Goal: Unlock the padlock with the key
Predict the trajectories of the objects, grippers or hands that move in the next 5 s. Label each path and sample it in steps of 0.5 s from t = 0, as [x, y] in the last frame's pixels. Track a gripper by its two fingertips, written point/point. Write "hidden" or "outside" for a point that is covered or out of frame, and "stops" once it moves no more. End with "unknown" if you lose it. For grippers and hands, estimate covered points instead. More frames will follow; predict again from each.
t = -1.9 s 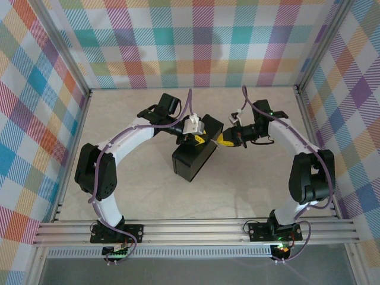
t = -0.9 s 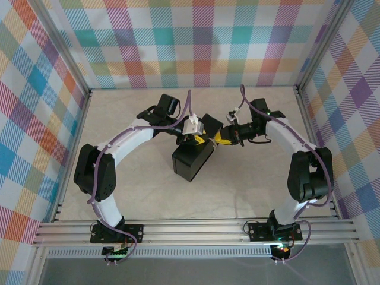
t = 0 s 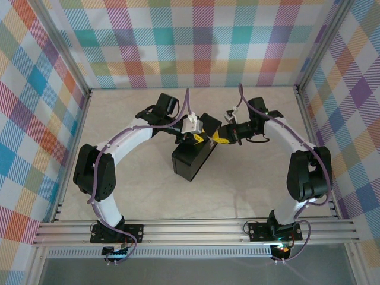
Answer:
robot's right gripper: [213, 139]/[213, 139] [216, 138]/[216, 138] [216, 142]/[216, 142] [213, 145]/[213, 145] [212, 144]/[212, 144] [211, 142]/[211, 142] [209, 140]/[209, 140] [207, 137]/[207, 137] stops

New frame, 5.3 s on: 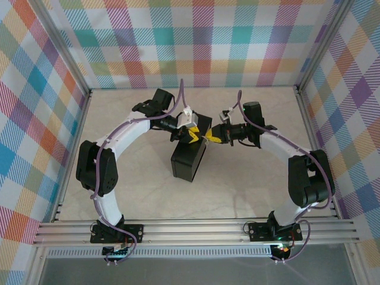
robot's right gripper: [205, 137]/[205, 137] [205, 137]/[205, 137] [204, 136]/[204, 136] [204, 135]/[204, 135] [201, 133]/[201, 133] [208, 130]/[209, 132] [218, 138]/[220, 136] [209, 135]/[212, 130] [207, 141]/[211, 133] [205, 143]/[206, 139] [206, 141]/[206, 141]

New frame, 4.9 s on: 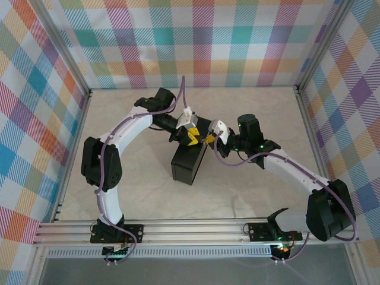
black tin box with Starry Night lid: [192, 150] [191, 151] [189, 151] [189, 151] [190, 151] [190, 151] [190, 148] [192, 142] [189, 138] [187, 134] [188, 131]
small black padlock: [197, 138] [196, 139] [195, 139] [195, 139] [193, 140] [193, 140] [193, 139] [193, 132] hidden hidden [188, 119]
robot's left gripper: [198, 137]/[197, 141] [198, 139]/[197, 143] [198, 139]/[197, 143] [198, 138]/[197, 143] [201, 128]/[199, 138] [195, 118]/[197, 128] [177, 120]/[183, 126] [172, 140]/[178, 142] [179, 142]/[183, 144] [181, 144]/[185, 146] [167, 126]/[172, 127]
robot's right gripper: [206, 141]/[206, 141] [204, 143]/[205, 141] [201, 141]/[202, 139] [202, 140]/[202, 140] [207, 144]/[210, 141] [202, 137]/[207, 131] [198, 139]/[199, 138] [200, 131]/[201, 131] [193, 129]/[194, 129] [190, 122]/[191, 122] [187, 119]/[188, 119]

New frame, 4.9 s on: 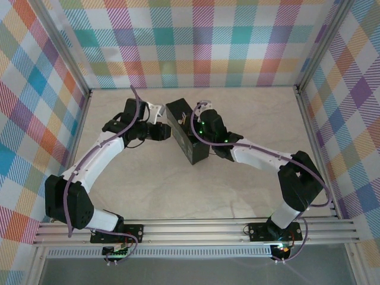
small black padlock: [187, 119] [191, 118] [198, 114] [205, 109] [248, 139] [252, 153] [252, 153] [252, 153] [252, 153] hidden hidden
small silver keys on a ring: hidden hidden hidden [207, 118] hidden [248, 158] [249, 159] [249, 159] [249, 159] hidden hidden
robot's left gripper: [166, 131]/[171, 132] [169, 117]/[175, 117] [169, 109]/[176, 108] [168, 109]/[175, 109] [159, 111]/[169, 111] [152, 115]/[165, 115] [138, 118]/[159, 115] [128, 120]/[149, 113] [136, 122]/[156, 117] [149, 125]/[169, 121] [149, 117]/[169, 114]
robot's right gripper: [187, 118]/[188, 118] [191, 115]/[192, 115] [193, 114]/[194, 114] [206, 109]/[207, 109] [246, 134]/[247, 135] [241, 138]/[255, 145] [201, 131]/[217, 126] [193, 141]/[208, 130] [194, 137]/[207, 132] [199, 129]/[207, 136] [193, 143]/[206, 149]

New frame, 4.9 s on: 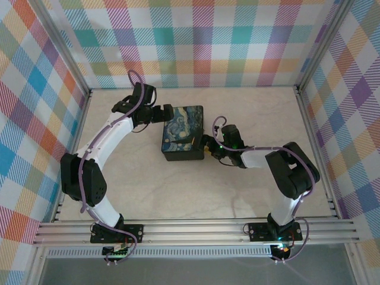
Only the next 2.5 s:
robot's left gripper: [149, 117]/[169, 114] [146, 118]/[167, 116] [125, 145]/[146, 144] [122, 144]/[143, 143] stops
robot's right gripper: [193, 142]/[205, 149] [194, 142]/[208, 143] [250, 140]/[269, 142] [253, 140]/[271, 142] [250, 138]/[269, 138] [251, 138]/[270, 138]

